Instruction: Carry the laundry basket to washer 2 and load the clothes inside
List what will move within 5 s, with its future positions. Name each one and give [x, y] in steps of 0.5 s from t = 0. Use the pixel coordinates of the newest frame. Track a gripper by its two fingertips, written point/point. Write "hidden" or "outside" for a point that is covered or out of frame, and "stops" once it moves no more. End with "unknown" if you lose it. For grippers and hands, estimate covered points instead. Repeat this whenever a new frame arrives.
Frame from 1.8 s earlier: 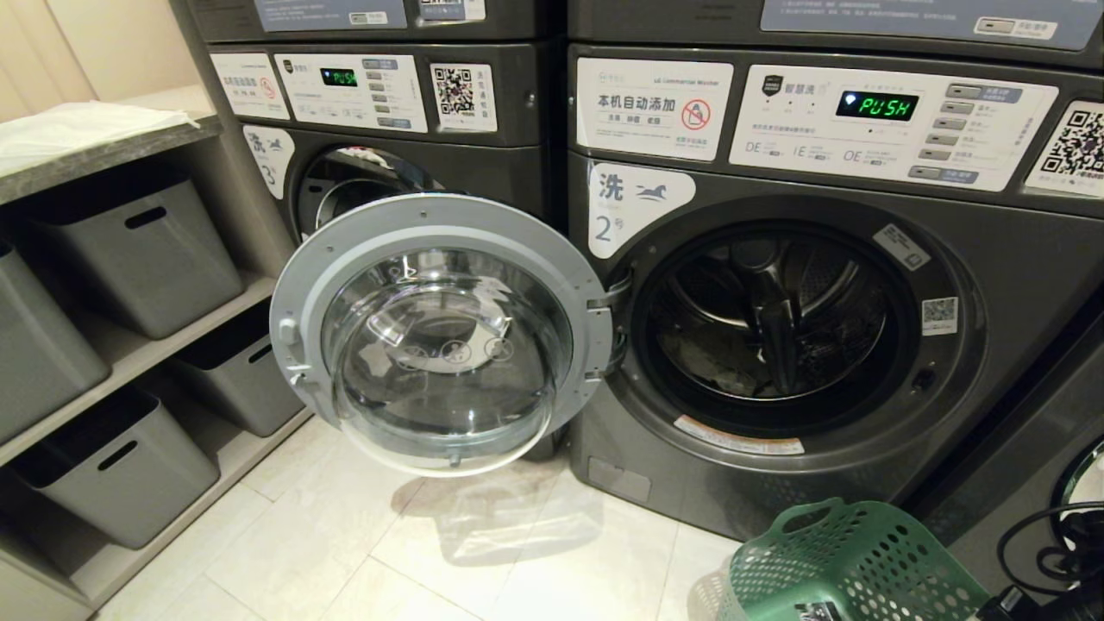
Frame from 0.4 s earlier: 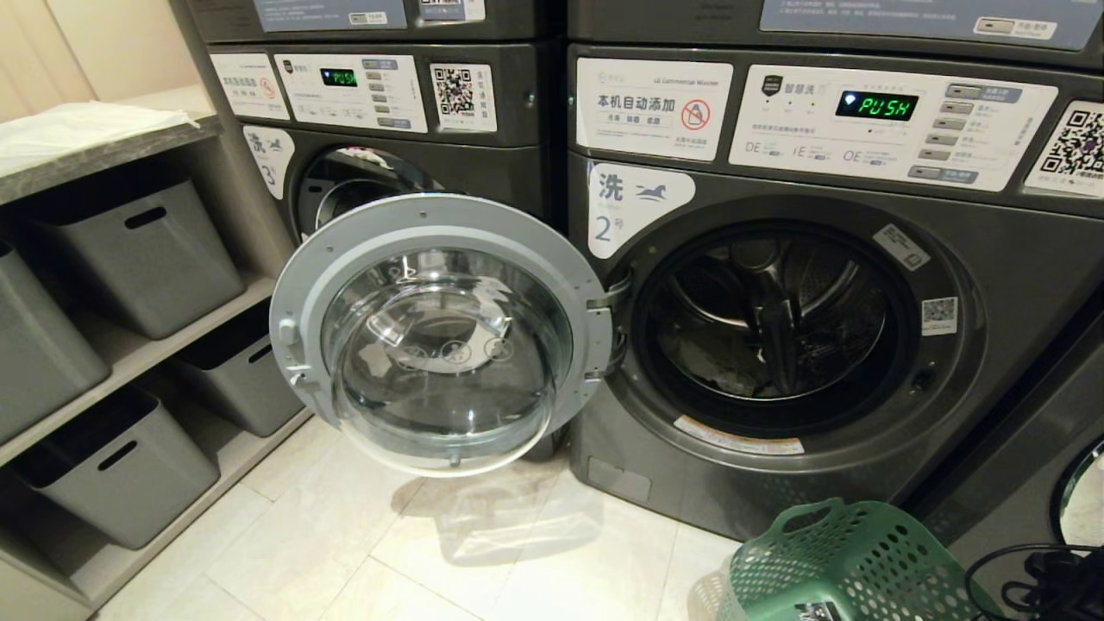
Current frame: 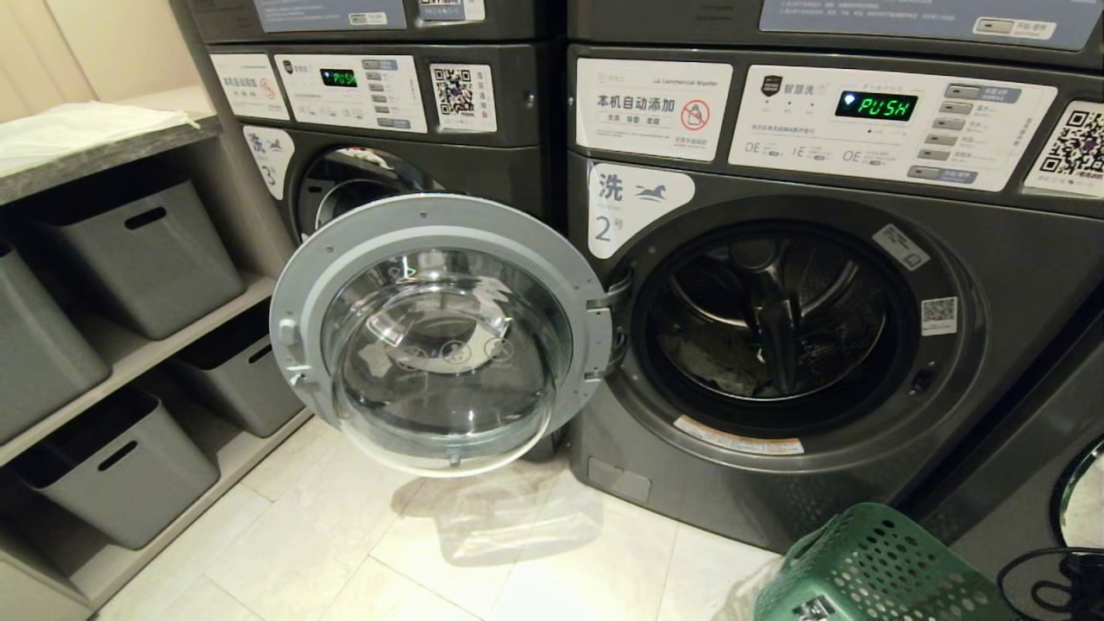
green perforated laundry basket: [876, 573] [964, 584] [992, 590] stops
robot's right gripper: outside outside outside outside outside [973, 572]/[977, 571] outside outside outside stops

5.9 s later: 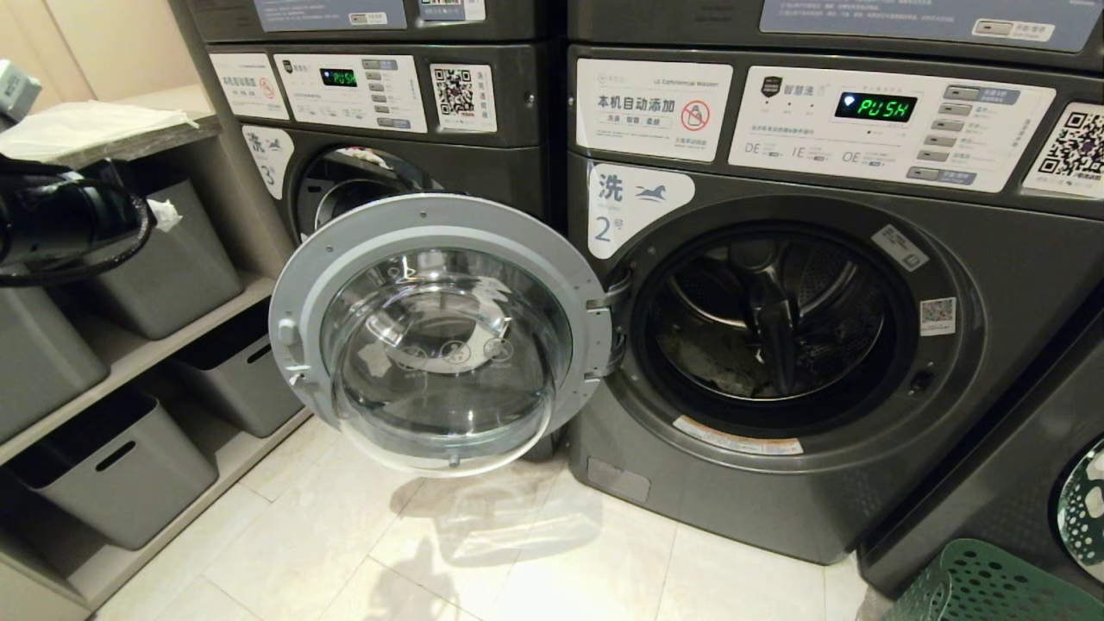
round glass washer door: [442, 333] [442, 333] [442, 333] [442, 333] [442, 333] [440, 334] [437, 347] [435, 371] [435, 388] [435, 381] [436, 366]
robot's left gripper: [173, 220]/[176, 219] [214, 219]/[217, 218] [247, 206]/[249, 205] [295, 231]/[297, 230] [300, 226]/[302, 225] [312, 234]/[314, 234] [327, 249]/[329, 248] [354, 250]/[355, 248] [407, 160]/[408, 157] [359, 140]/[360, 137] [328, 248]/[330, 247]

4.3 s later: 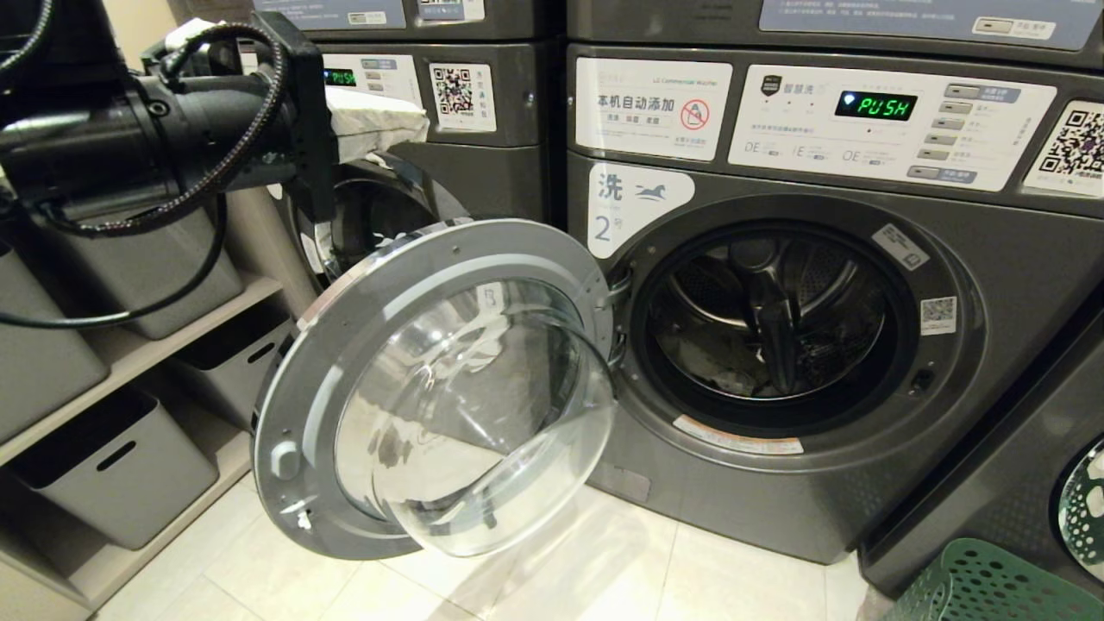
round glass washer door: [435, 388] [435, 373] [436, 357] [480, 392] [530, 434] [632, 437] [727, 429] [780, 413] [791, 400] [794, 398] [785, 412]
robot's left gripper: [418, 129]/[419, 125] [312, 203]/[314, 202] [344, 268]/[345, 267] [394, 240]/[395, 238] [459, 164]/[461, 159] [489, 267]/[491, 263] [608, 301]/[610, 298] [565, 348]/[568, 346] [326, 332]/[329, 330] [49, 537]/[54, 535] outside

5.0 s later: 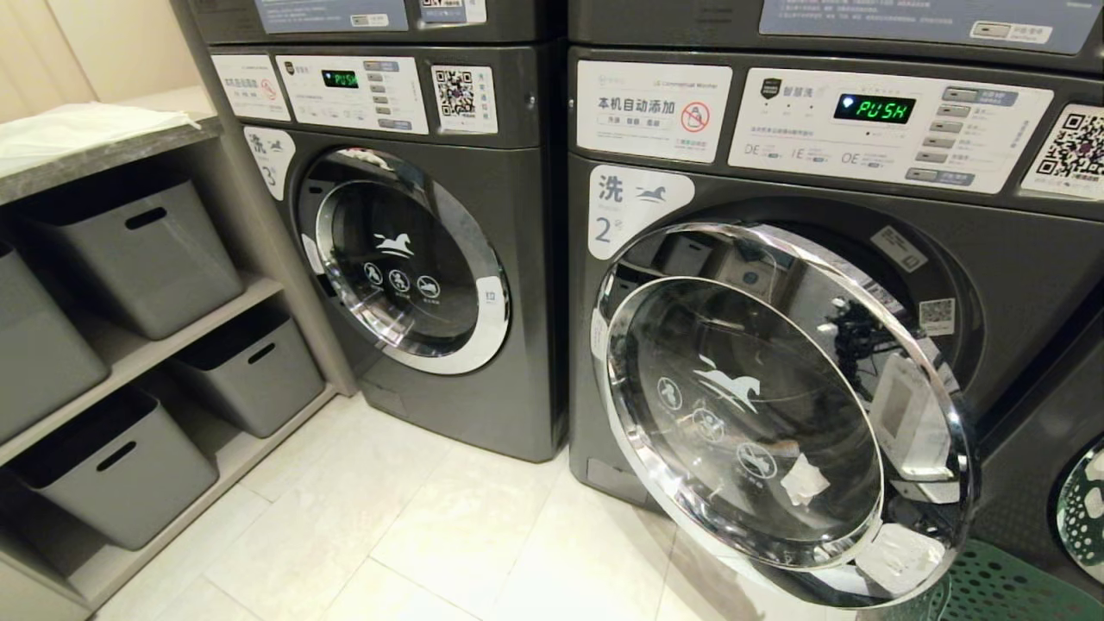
round glass washer door: [785, 412] [770, 421] [756, 425] [743, 428] [741, 428] [740, 428] [763, 422] [783, 398] [795, 377] [795, 368] [794, 342]
robot's right gripper: outside outside outside outside [1098, 471]/[1097, 469] [761, 461]/[763, 459] [811, 436]/[814, 434] [868, 438]/[872, 437] [885, 423]/[888, 422] [857, 389]/[860, 389] [840, 347]/[843, 347]

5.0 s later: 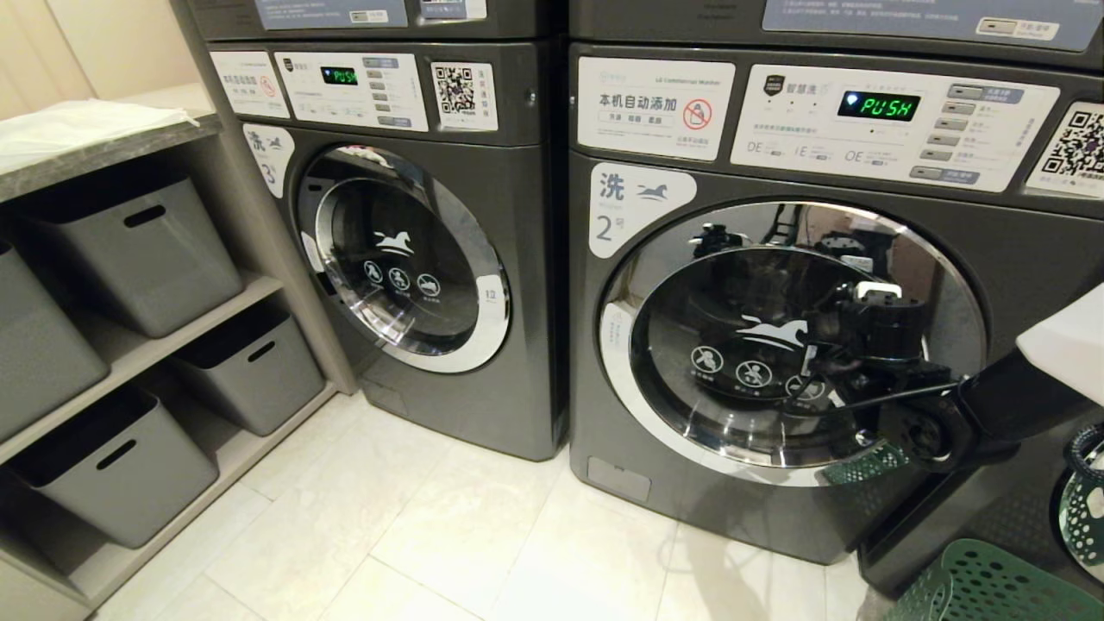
robot's right gripper: [840, 347]/[843, 347] [864, 392]/[867, 393] [935, 445]/[938, 446] [938, 421]/[941, 421] [929, 393]/[932, 394] [926, 409]/[929, 410] [999, 454]/[1002, 454] outside outside outside outside

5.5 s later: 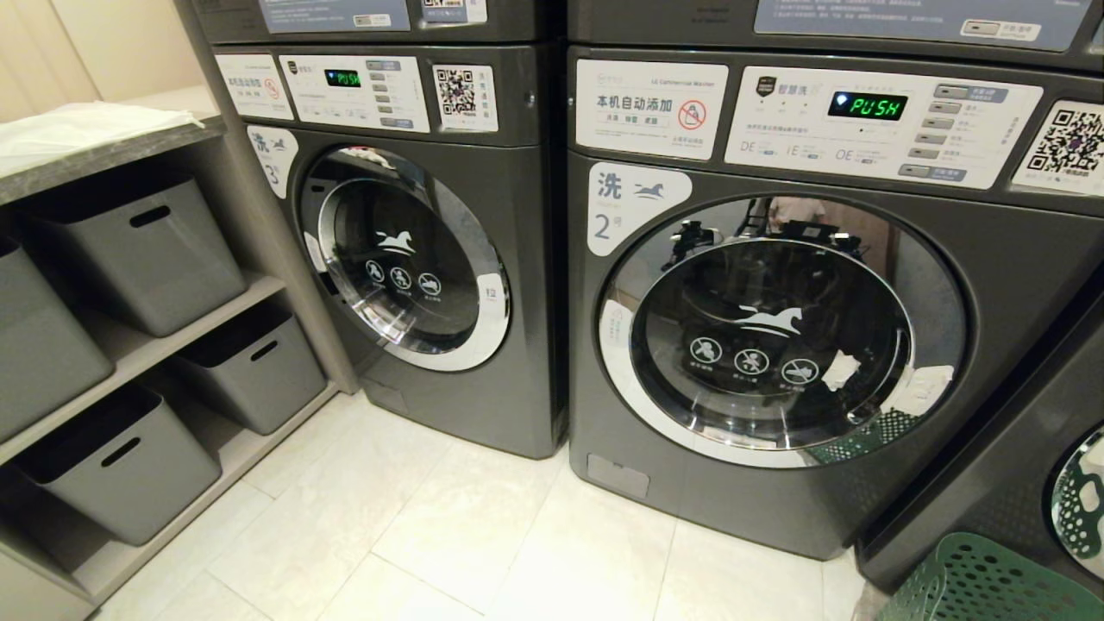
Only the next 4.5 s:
green perforated laundry basket: [987, 586] [959, 578] [856, 545] [856, 545] [865, 551] [876, 560] stops
round glass washer door: [787, 330] [750, 326] [599, 310] [599, 311] [600, 320] [602, 337] stops
robot's right gripper: outside outside outside outside outside outside outside outside [883, 155]/[885, 156] [783, 109]/[786, 109]

